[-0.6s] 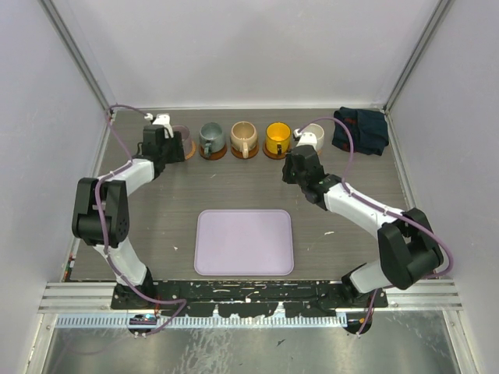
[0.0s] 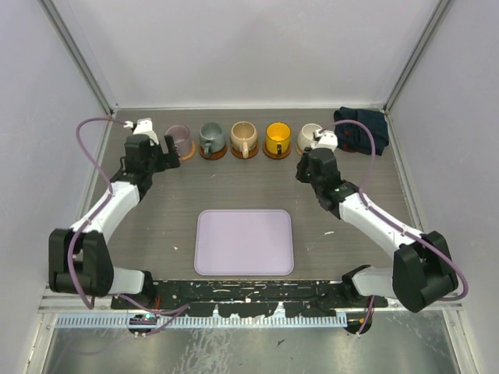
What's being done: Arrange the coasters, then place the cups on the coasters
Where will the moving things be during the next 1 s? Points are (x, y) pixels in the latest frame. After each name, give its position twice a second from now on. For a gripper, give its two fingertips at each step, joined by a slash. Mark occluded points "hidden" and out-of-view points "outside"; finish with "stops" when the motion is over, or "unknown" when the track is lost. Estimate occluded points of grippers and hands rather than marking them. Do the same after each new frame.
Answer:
robot's left gripper: (151, 160)/(177, 155) (147, 178)/(172, 171) (139, 191)/(165, 182)
robot's right gripper: (300, 165)/(304, 166) (344, 172)/(352, 177) (358, 175)/(369, 183)

